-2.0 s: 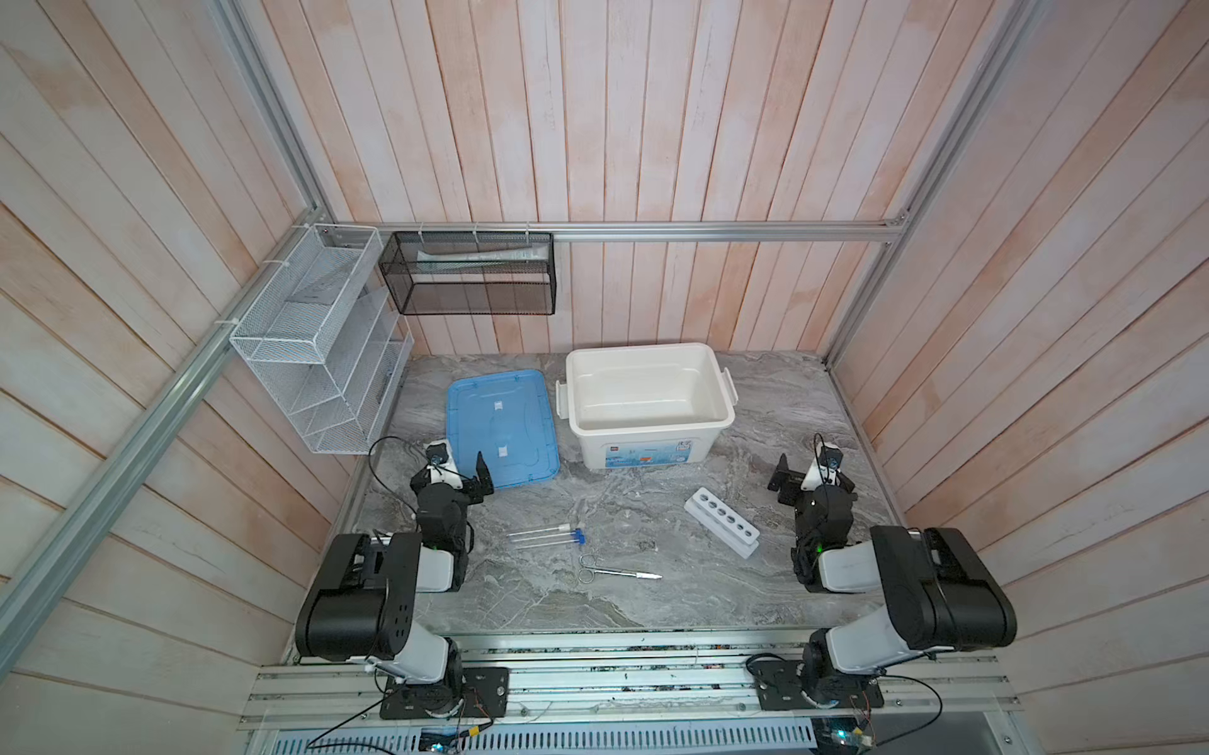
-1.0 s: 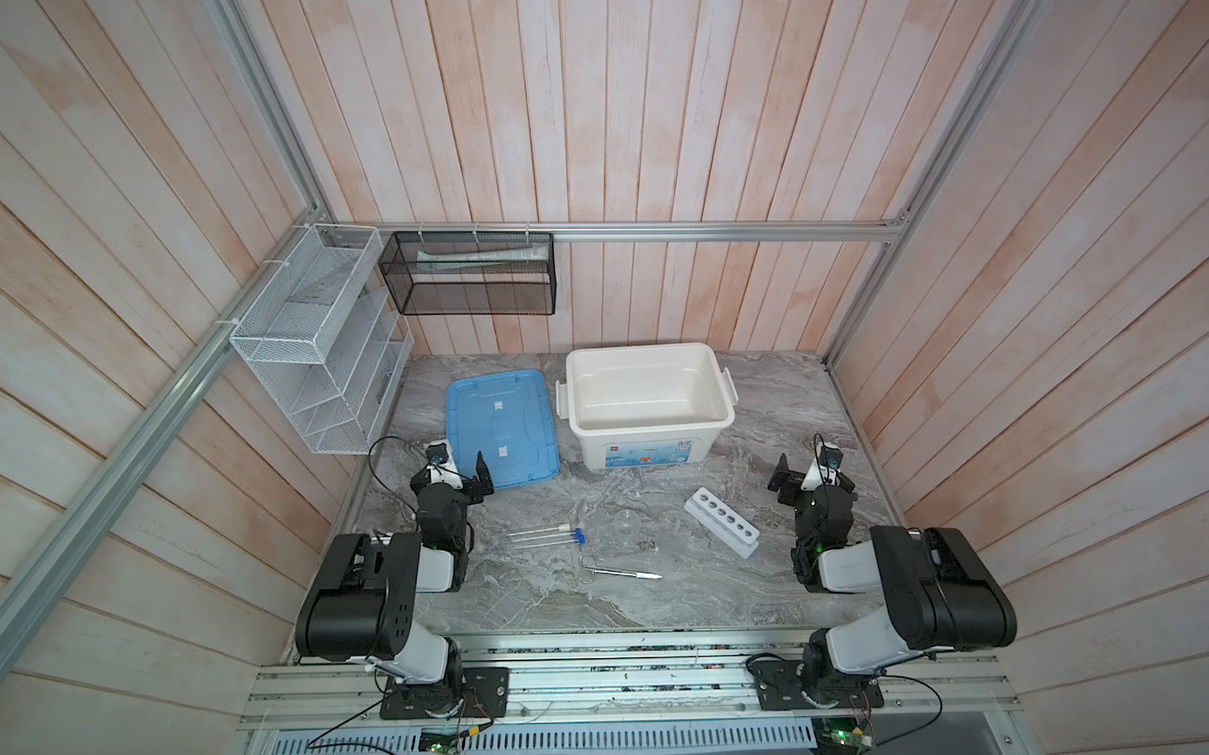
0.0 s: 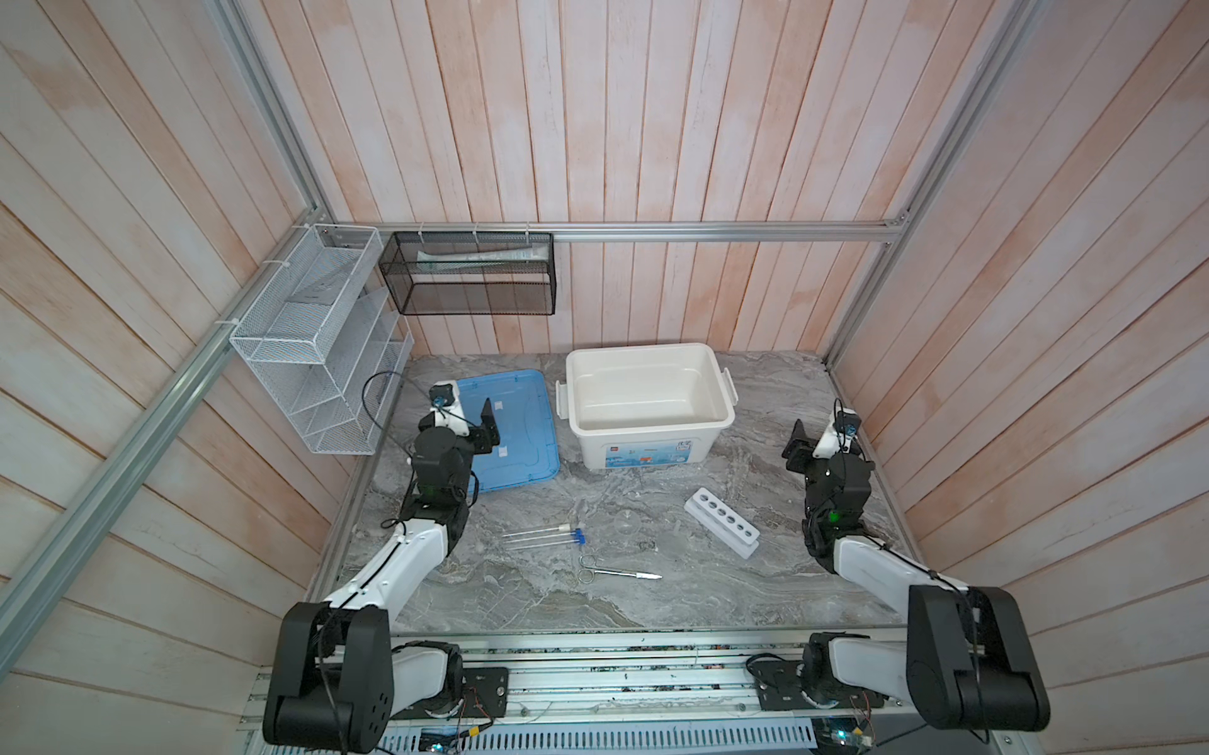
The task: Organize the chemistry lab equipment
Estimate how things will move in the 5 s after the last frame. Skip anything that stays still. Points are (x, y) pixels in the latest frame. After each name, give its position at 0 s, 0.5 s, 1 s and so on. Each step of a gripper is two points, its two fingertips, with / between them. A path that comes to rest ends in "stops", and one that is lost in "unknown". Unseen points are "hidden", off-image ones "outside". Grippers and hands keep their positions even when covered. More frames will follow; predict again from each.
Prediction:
left gripper: (448, 398)/(489, 396) (540, 466)/(559, 470) (544, 510)/(557, 519) (544, 521)/(555, 530) (542, 525)/(553, 534) (542, 527)/(553, 536) (544, 527)/(553, 534) (546, 521)/(555, 529) (548, 517)/(557, 523) stops
right gripper: (797, 419)/(837, 419) (774, 434)/(808, 434) (741, 449)/(769, 447) (739, 453)/(765, 451) (735, 461)/(761, 457) stops

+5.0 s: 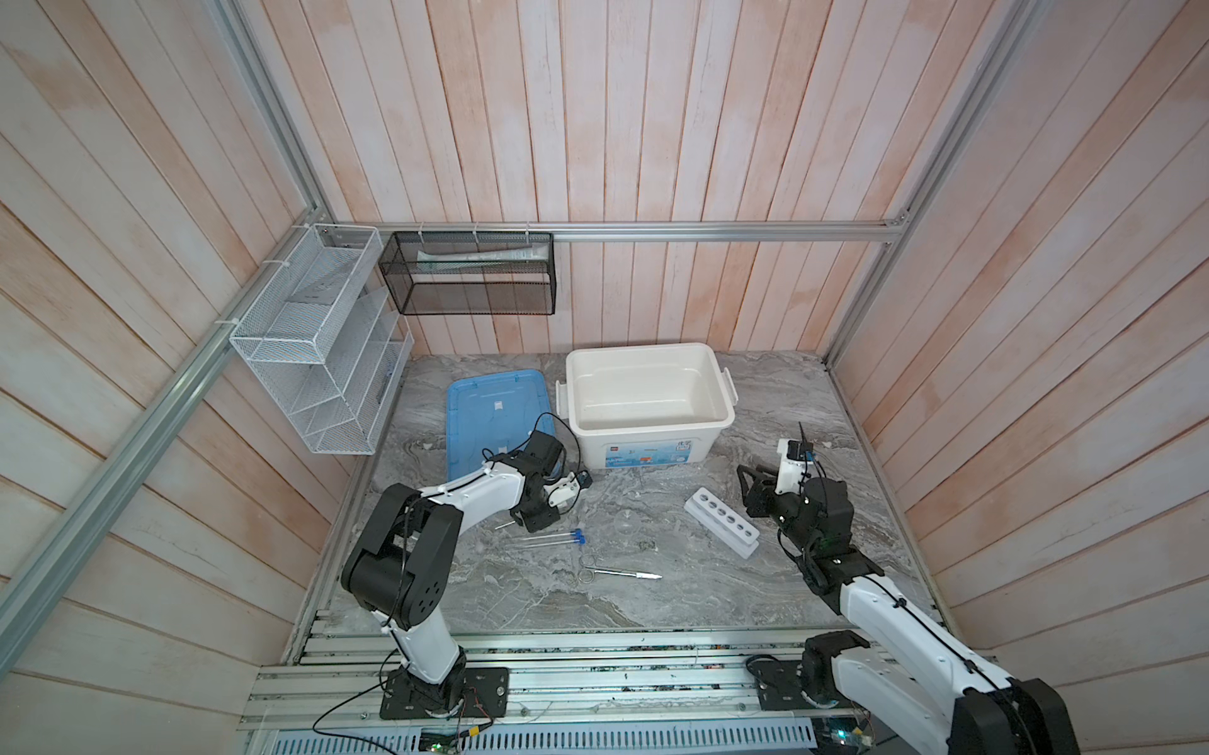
test tube with cream stopper: (529, 519) (531, 521) (529, 521) (548, 500) (577, 476) (590, 474) (595, 470) (596, 470) (597, 470) (598, 469) (606, 465)
left gripper: (552, 513)/(557, 517) (553, 515)/(559, 519) (548, 515)/(554, 519) (557, 491)/(562, 494) (584, 467)/(590, 471) (592, 472)/(595, 477) (597, 468)/(601, 474) (598, 468)/(602, 474) (599, 468)/(603, 474) (598, 464)/(603, 479) (594, 458)/(601, 482)
right gripper: (737, 466)/(761, 466) (737, 468)/(761, 466) (737, 465)/(763, 463) (735, 445)/(760, 441) (662, 464)/(680, 447) (615, 465)/(629, 442) (597, 470)/(608, 446) (592, 469)/(601, 448) (588, 466)/(595, 451) (588, 462)/(592, 456) (596, 457)/(600, 451)

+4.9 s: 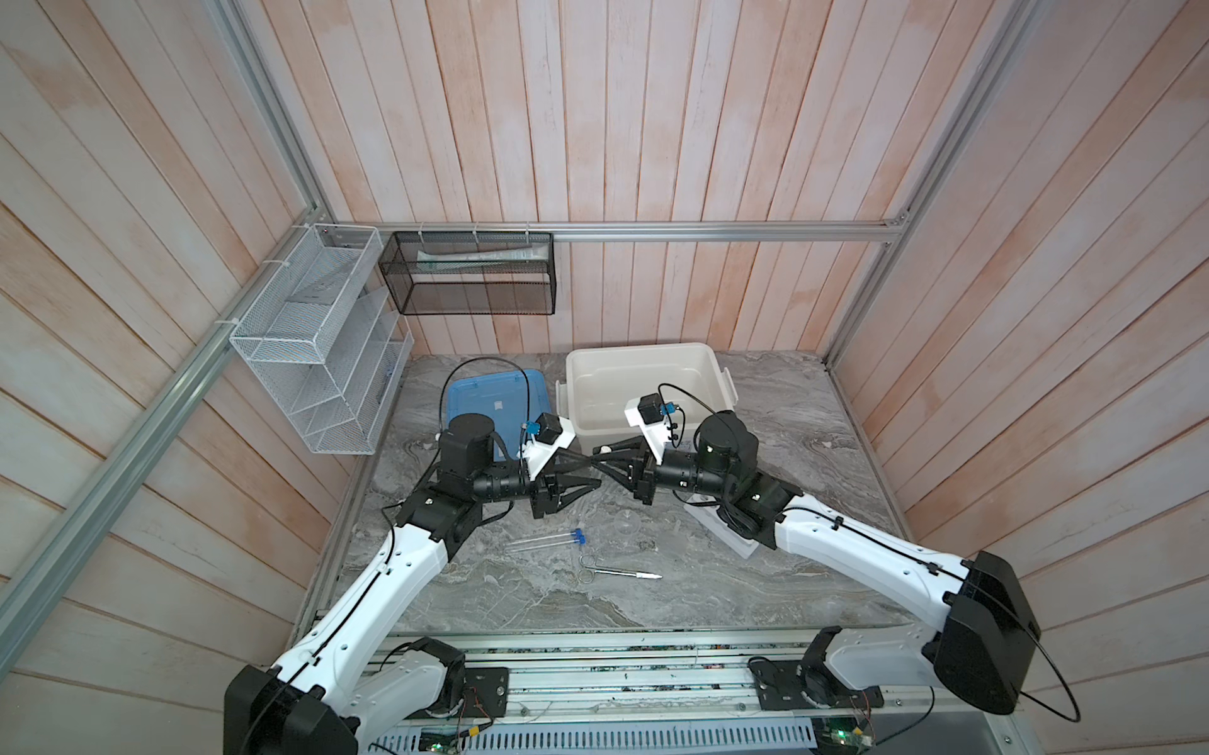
test tube with cream stopper: (599, 468) (652, 442) (720, 461) (722, 469) (722, 472) (720, 468) (718, 474) (714, 481) stops
left gripper: (597, 459)/(603, 483) (574, 453)/(589, 478) (557, 470)/(574, 493) (559, 478)/(576, 498) stops
right gripper: (589, 461)/(593, 455) (640, 430)/(646, 427) (712, 444)/(718, 442) (718, 452)/(723, 450) (720, 452)/(725, 449) (718, 446)/(723, 444) (714, 453)/(719, 452) (710, 460)/(716, 458) (708, 464)/(714, 462) (709, 464)/(717, 461) (710, 462)/(726, 458)

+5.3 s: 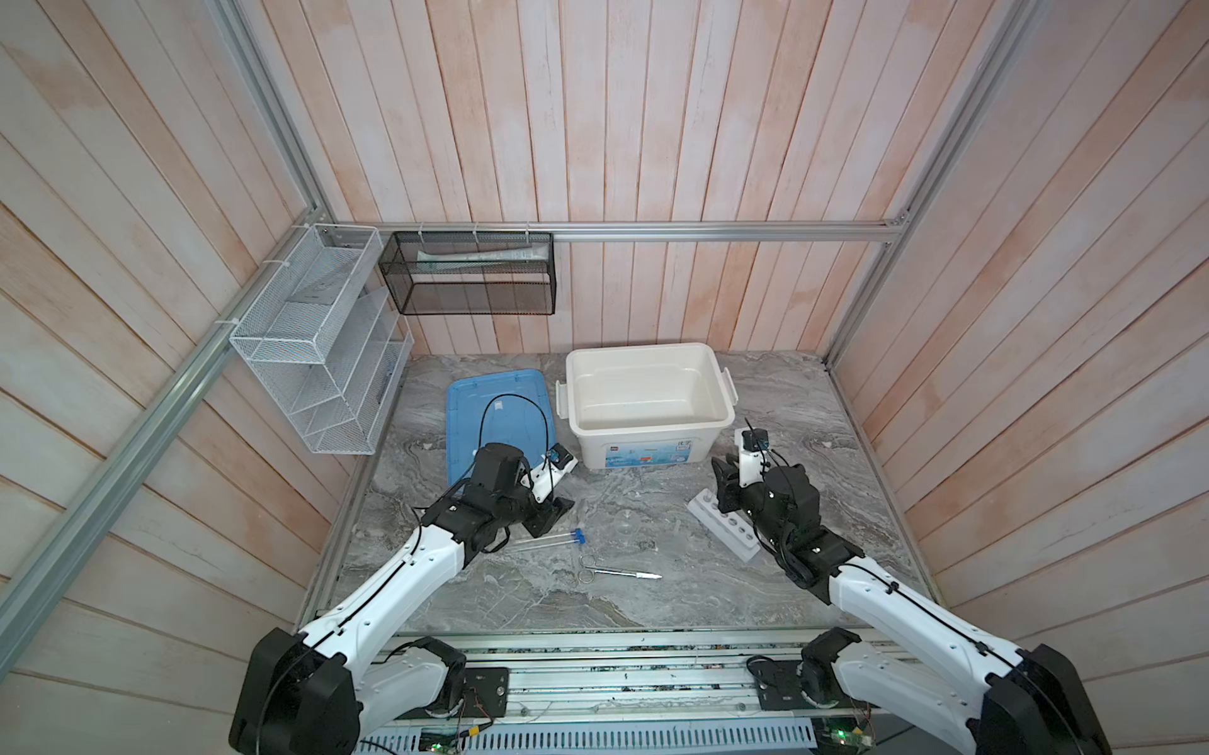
test tube with blue cap: (550, 544) (550, 544) (550, 544) (550, 544) (550, 544) (550, 546) (550, 548) (550, 549) (548, 546) (544, 530) (551, 498)
left gripper: (559, 485)/(574, 502) (550, 515)/(565, 528) (544, 525)/(557, 536) (546, 528)/(559, 540) (546, 532)/(559, 541) (547, 534)/(559, 544) (550, 538)/(560, 545) (555, 541)/(562, 545) (558, 537)/(564, 541) (558, 519)/(564, 523) (562, 486)/(567, 490)
right gripper: (710, 461)/(731, 457) (723, 438)/(746, 434) (729, 445)/(752, 440) (727, 449)/(750, 444) (727, 451)/(749, 445) (727, 452)/(748, 447) (727, 453)/(748, 447) (728, 452)/(750, 447) (730, 451)/(752, 445) (730, 446)/(750, 441) (703, 441)/(722, 432)

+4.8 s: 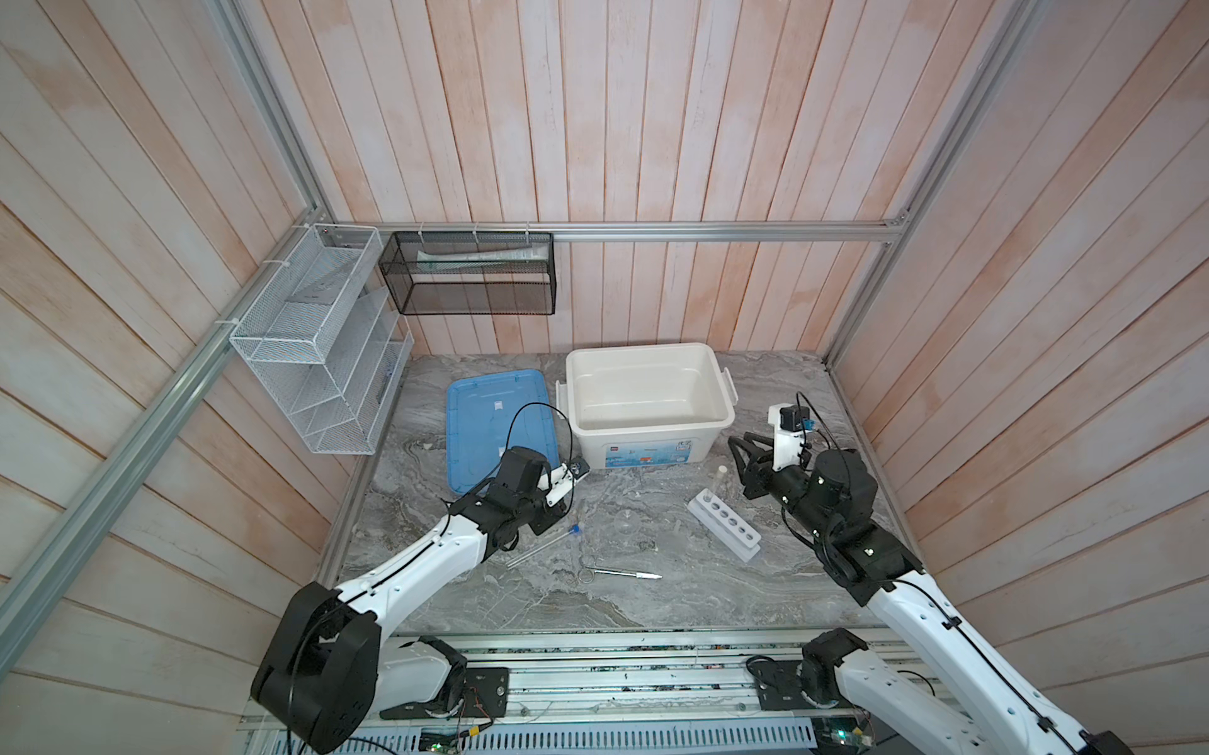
test tube with blue cap: (542, 513) (565, 474) (574, 470) (584, 476) (586, 478) (586, 478) (586, 478) (587, 476) (623, 480) (682, 487) (730, 491)
left gripper: (557, 502)/(563, 506) (569, 462)/(574, 466) (578, 462)/(584, 468) (586, 472)/(589, 478) (587, 474)/(591, 479) (587, 474)/(591, 479) (587, 474)/(591, 479) (584, 467)/(594, 483) (575, 457)/(591, 478) (564, 447)/(584, 467) (555, 439)/(578, 458)
right gripper: (727, 438)/(748, 434) (667, 445)/(684, 428) (620, 462)/(633, 444) (604, 462)/(614, 445) (595, 464)/(603, 448) (590, 464)/(597, 451) (587, 463)/(593, 457) (586, 462)/(591, 459) (621, 466)/(627, 463) (680, 473)/(686, 470) (728, 475)/(734, 473)

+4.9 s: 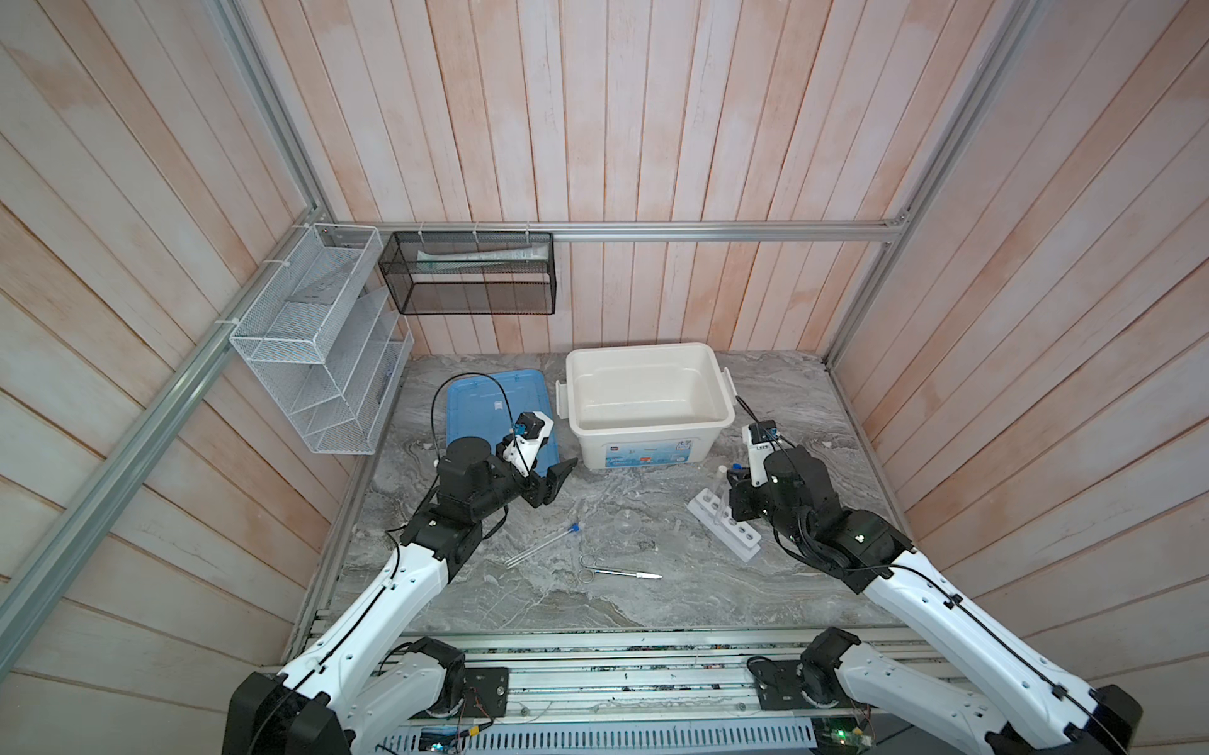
left gripper: (555, 440)/(578, 459) (554, 438)/(577, 457) (553, 438)/(576, 457) (553, 438)/(576, 457) (553, 438)/(576, 457) (553, 438)/(576, 457) (553, 438)/(576, 457) (550, 452)/(572, 472) (546, 477)/(566, 497) (541, 513)/(558, 531) (537, 539)/(552, 555)
right gripper: (727, 478)/(733, 476) (732, 467)/(738, 465) (730, 468)/(736, 466) (728, 471)/(734, 469) (726, 473)/(732, 471) (724, 475)/(730, 473) (722, 476)/(729, 474) (722, 467)/(738, 464) (725, 457)/(748, 453) (732, 447)/(756, 442) (737, 440)/(761, 435)

